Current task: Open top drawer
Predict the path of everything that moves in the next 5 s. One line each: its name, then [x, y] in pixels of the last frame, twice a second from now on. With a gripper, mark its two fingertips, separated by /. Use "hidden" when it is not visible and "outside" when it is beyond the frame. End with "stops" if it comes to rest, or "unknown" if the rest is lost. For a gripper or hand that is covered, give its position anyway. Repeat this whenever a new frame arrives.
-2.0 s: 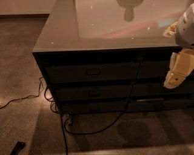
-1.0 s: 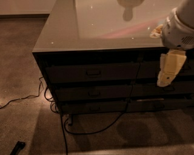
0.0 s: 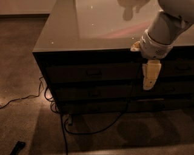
robot gripper: [146, 89]/[131, 50] [144, 89]/[128, 50] [136, 87]/[121, 51] [135, 86]/[121, 53] [134, 86]/[120, 55] [133, 86]/[121, 56] [134, 84]/[125, 55] [132, 84]/[123, 57] [131, 84]/[121, 58] [130, 85]/[120, 58] [128, 86]/[117, 59]

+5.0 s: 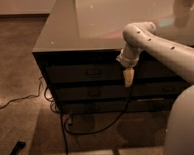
robot gripper: [128, 86]/[117, 59] [124, 88]/[114, 60] [122, 88]/[111, 62] [119, 89]/[109, 63] [118, 87]/[108, 62] [118, 87]/[109, 62] [117, 87]/[108, 62] [114, 83]/[107, 63] [112, 79]/[107, 64] [111, 75]/[107, 66] [110, 74]/[107, 67]

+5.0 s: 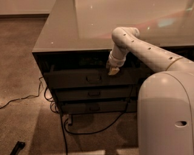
gray drawer with metal handle: [93, 76] [93, 77] [93, 78] [94, 82] [94, 84] [94, 85] [94, 88] [94, 89] stops
green snack bag: [92, 60] [92, 61] [92, 63] [93, 66] [93, 68] [94, 69] [94, 72] [94, 73] stops
robot gripper: [110, 74]/[107, 67] [110, 77]/[107, 68] [112, 84]/[107, 70] [116, 96]/[107, 75] [118, 104]/[108, 79] [116, 100]/[109, 81] [115, 96]/[112, 86] [117, 97]/[113, 89] [117, 98]/[113, 89] [119, 101]/[113, 88] [122, 107]/[113, 86]

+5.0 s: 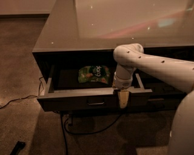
gray drawer with metal handle: [94, 90] [94, 90] [94, 90] [94, 90] [94, 90] [94, 90] [94, 90] [95, 93] [95, 97] stops
green snack bag: [94, 74] [94, 74] [94, 74] [94, 74] [94, 74] [94, 74] [94, 74] [94, 77] [95, 84] stops
robot gripper: [122, 107]/[113, 86] [126, 110]/[116, 84] [128, 111]/[118, 83] [130, 111]/[119, 82] [131, 112]/[121, 82] [130, 112]/[120, 83] [126, 112]/[119, 84] [125, 109]/[119, 92] [125, 109]/[121, 98] [125, 110]/[120, 95] [126, 113]/[118, 86]

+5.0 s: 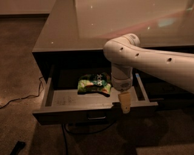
gray drawer with metal handle: [95, 98] [95, 98] [95, 98] [95, 98] [95, 98] [95, 98] [95, 98] [95, 98] [95, 101] [95, 101] [95, 102]
green snack bag: [95, 84] [95, 84] [95, 84] [95, 84] [95, 84] [95, 84] [95, 84] [95, 85] [95, 87] [95, 88] [95, 89]
robot gripper: [126, 113]/[118, 86] [125, 109]/[115, 81] [120, 99]/[113, 84] [117, 94]/[112, 85] [114, 94]/[111, 87] [113, 96]/[110, 90] [116, 98]/[113, 92] [119, 101]/[115, 94] [122, 106]/[118, 99] [123, 107]/[119, 100] [124, 108]/[120, 101]

